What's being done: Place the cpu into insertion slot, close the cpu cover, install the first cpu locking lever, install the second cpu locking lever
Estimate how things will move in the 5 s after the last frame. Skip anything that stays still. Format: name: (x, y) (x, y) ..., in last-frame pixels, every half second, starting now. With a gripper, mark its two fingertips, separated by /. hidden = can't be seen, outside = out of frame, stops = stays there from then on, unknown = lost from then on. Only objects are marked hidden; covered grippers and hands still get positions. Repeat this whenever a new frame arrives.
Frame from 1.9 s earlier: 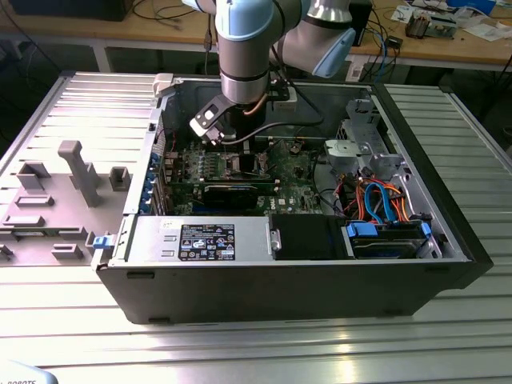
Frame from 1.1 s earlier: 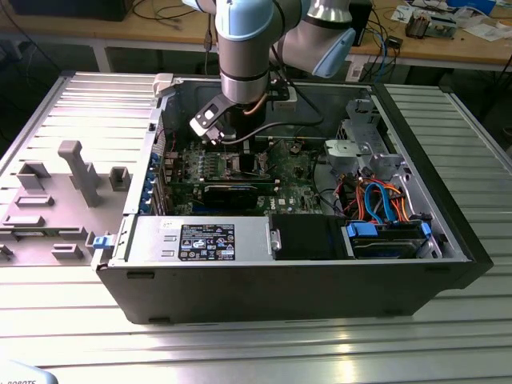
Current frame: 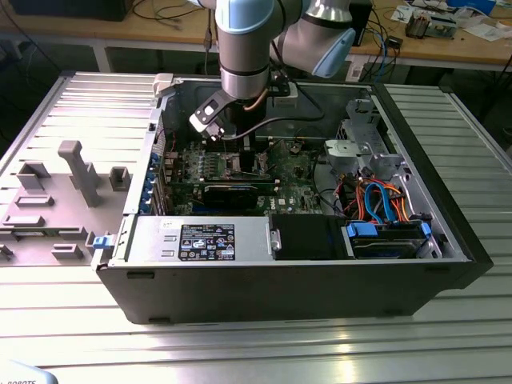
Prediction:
gripper: (246, 172)/(245, 155) (246, 166)/(245, 148) (246, 163)/(245, 151) (246, 160)/(246, 155) stops

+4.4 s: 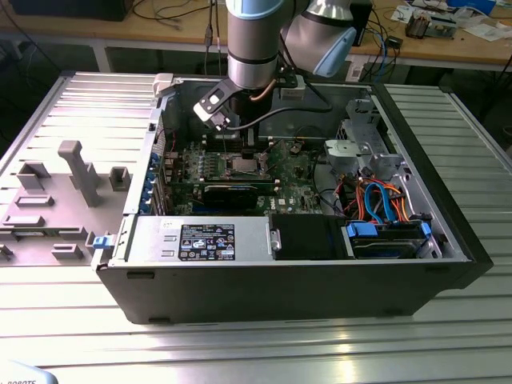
gripper: (247, 158)/(247, 157) (247, 157)/(247, 157) (247, 157)/(247, 156) (247, 155)/(247, 154) (247, 151)/(247, 151) (247, 147)/(247, 147) (248, 142)/(248, 142) (248, 139)/(248, 139) stops

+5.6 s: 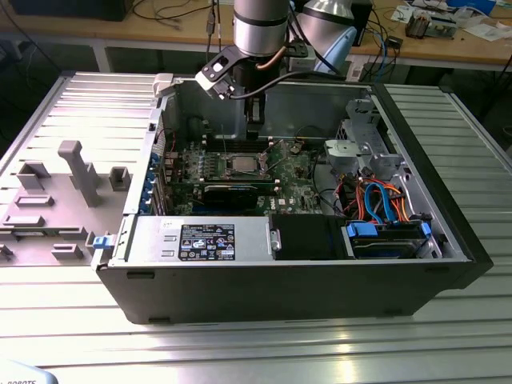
gripper: (251, 138)/(251, 138) (251, 138)/(251, 138) (254, 138)/(254, 138) (256, 138)/(256, 138) (259, 138)/(259, 138) (260, 138)/(260, 138) (262, 138)/(262, 138) (265, 139)/(265, 139) (269, 139)/(269, 139) (274, 140)/(274, 139) (277, 140)/(277, 140)

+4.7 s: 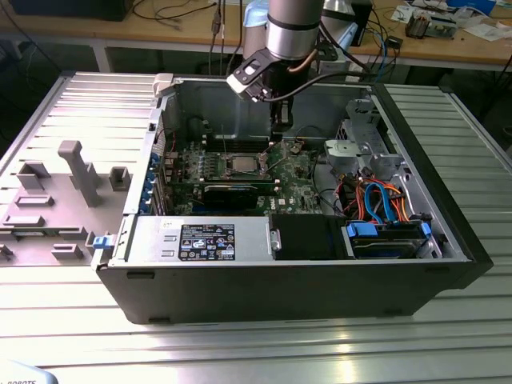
gripper: (275, 140)/(275, 139) (278, 140)/(278, 140) (280, 141)/(280, 140) (280, 141)/(280, 140) (280, 141)/(280, 140) (284, 141)/(284, 141) (293, 149)/(293, 149) (288, 149)/(288, 149) stops

